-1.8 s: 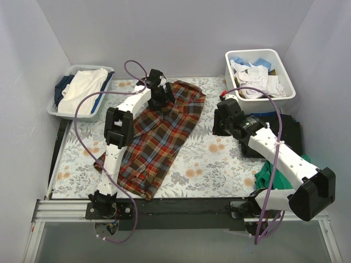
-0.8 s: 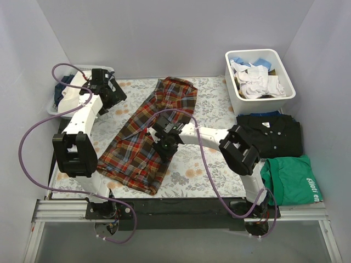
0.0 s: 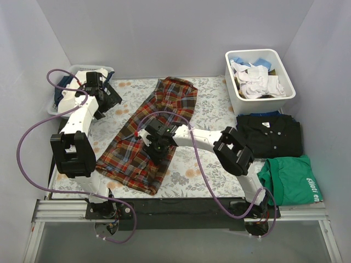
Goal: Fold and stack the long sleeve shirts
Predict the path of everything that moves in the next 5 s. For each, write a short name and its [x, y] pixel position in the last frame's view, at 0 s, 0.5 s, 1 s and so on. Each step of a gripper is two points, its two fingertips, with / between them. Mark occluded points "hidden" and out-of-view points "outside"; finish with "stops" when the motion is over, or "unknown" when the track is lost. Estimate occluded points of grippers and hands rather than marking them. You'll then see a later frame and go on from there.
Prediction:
red plaid shirt: [150, 138] [161, 141] [166, 140] [166, 140] [166, 140] [166, 140] [167, 139] [170, 141] [172, 143] [173, 126] [172, 117]
robot's left gripper: [104, 116]/[119, 103] [111, 127]/[125, 115] [122, 152]/[138, 142] [123, 174]/[139, 163] [127, 186]/[142, 174] [131, 185]/[143, 175] [136, 180]/[142, 175] [141, 175]/[142, 174] [145, 182]/[146, 181] [148, 147]/[149, 146] [152, 122]/[153, 121]
robot's right gripper: [155, 165]/[157, 162] [176, 167]/[178, 165] [183, 157]/[188, 154] [188, 157]/[203, 152] [190, 173]/[201, 170] [186, 178]/[196, 179] [188, 177]/[191, 177] [191, 177]/[191, 177] [198, 183]/[198, 183] [199, 149]/[199, 149] [195, 125]/[195, 125]

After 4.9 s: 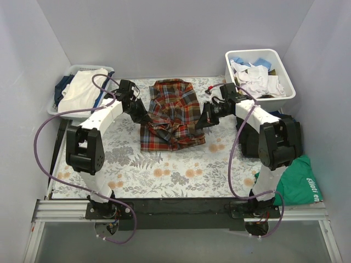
robot's left gripper: [151, 123]/[152, 122] [152, 118]/[156, 115] [141, 106]/[153, 98] [141, 116]/[153, 109] [140, 118]/[152, 112] [137, 119]/[149, 112] [149, 124]/[162, 120] [158, 113]/[171, 109] [149, 107]/[163, 102] [135, 138]/[149, 130] [140, 137]/[151, 127]
robot's right gripper: [196, 127]/[196, 127] [191, 116]/[195, 119] [197, 107]/[203, 110] [194, 136]/[198, 136] [189, 123]/[192, 123] [186, 96]/[189, 96] [179, 118]/[186, 117] [180, 114]/[188, 113] [187, 113]/[195, 114] [194, 131]/[207, 133] [192, 134]/[202, 139]

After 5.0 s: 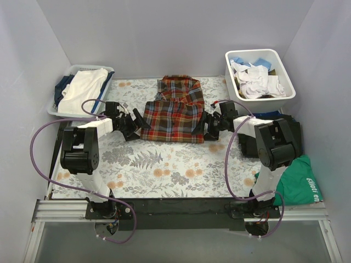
red plaid shirt: [174, 112] [175, 111] [174, 116] [176, 126] [177, 127] [177, 123] [177, 119] [178, 116] [180, 111] stops
robot's left gripper: [140, 137]/[151, 127] [146, 136]/[148, 134] [146, 137]/[147, 136] [143, 151]/[144, 150] [143, 140]/[144, 139] [145, 131]/[145, 131] [148, 109]/[149, 108] [153, 96]/[154, 96] [159, 99]/[167, 93] [155, 90]/[165, 83] [158, 106]/[170, 101]
robot's right gripper: [192, 134]/[201, 138] [194, 136]/[197, 138] [196, 141]/[196, 141] [200, 150]/[200, 150] [201, 154]/[201, 154] [202, 151]/[202, 151] [202, 130]/[202, 130] [200, 114]/[200, 114] [202, 90]/[203, 94] [202, 92]/[205, 96] [188, 114]/[194, 116]

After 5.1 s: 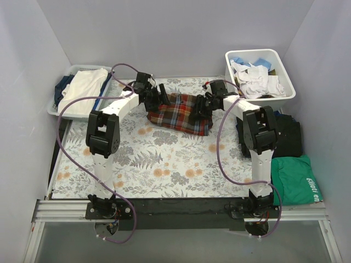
red plaid shirt: [180, 114] [180, 117] [180, 124] [179, 130] [179, 130] [178, 130] [177, 131] [184, 128] [208, 104] [197, 112] [188, 120]
robot's left gripper: [159, 109]/[171, 105] [155, 123]/[167, 120] [148, 133]/[162, 130] [144, 122]/[159, 119] [143, 124]/[158, 120] [143, 134]/[158, 131] [145, 136]/[159, 133] [141, 121]/[155, 116] [131, 114]/[145, 107] [130, 111]/[144, 104] [122, 114]/[136, 106]
robot's right gripper: [190, 117]/[195, 119] [192, 121]/[197, 123] [193, 132]/[200, 132] [205, 117]/[219, 119] [202, 131]/[213, 134] [190, 129]/[200, 131] [188, 135]/[191, 136] [198, 131]/[199, 131] [222, 100]/[223, 100] [204, 108]/[205, 107] [173, 143]/[178, 130]

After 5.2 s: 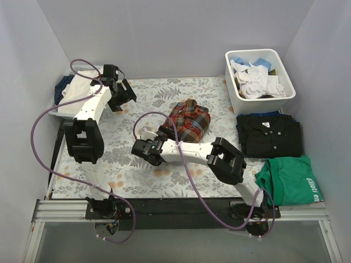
red plaid shirt: [185, 123] [184, 126] [182, 130] [182, 132] [182, 132] [181, 132] [179, 132] [177, 134] [176, 135] [177, 137] [174, 143]
robot's left gripper: [123, 110]/[136, 102] [123, 109]/[136, 100] [156, 124]/[168, 118] [165, 119]/[176, 110] [165, 126]/[175, 119] [169, 127]/[171, 126] [165, 122]/[166, 122] [153, 144]/[163, 139] [144, 128]/[158, 119] [147, 147]/[161, 140] [155, 138]/[169, 130]
robot's right gripper: [172, 147]/[180, 133] [172, 140]/[188, 127] [186, 128]/[201, 124] [192, 122]/[205, 122] [196, 120]/[208, 120] [197, 118]/[208, 119] [193, 113]/[204, 114] [189, 119]/[199, 120] [191, 110]/[200, 110] [190, 122]/[199, 122] [194, 144]/[203, 145]

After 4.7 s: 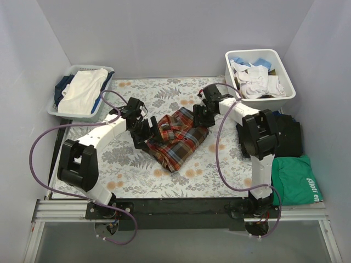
red plaid shirt: [177, 139] [172, 146] [171, 147] [171, 147] [171, 147] [171, 147] [170, 145] stops
robot's left gripper: [150, 149]/[164, 141] [155, 123]/[167, 116] [146, 122]/[160, 116] [150, 126]/[162, 121] [153, 126]/[165, 121] [160, 127]/[163, 127] [158, 123]/[160, 123] [149, 116]/[157, 115] [150, 120]/[163, 117] [155, 141]/[168, 139] [151, 145]/[164, 143]
robot's right gripper: [193, 128]/[202, 128] [189, 156]/[198, 155] [198, 139]/[209, 137] [185, 132]/[194, 132] [183, 133]/[192, 134] [185, 129]/[188, 130] [185, 126]/[185, 126] [182, 117]/[183, 117] [187, 119]/[193, 119] [191, 139]/[195, 139] [189, 138]/[189, 138]

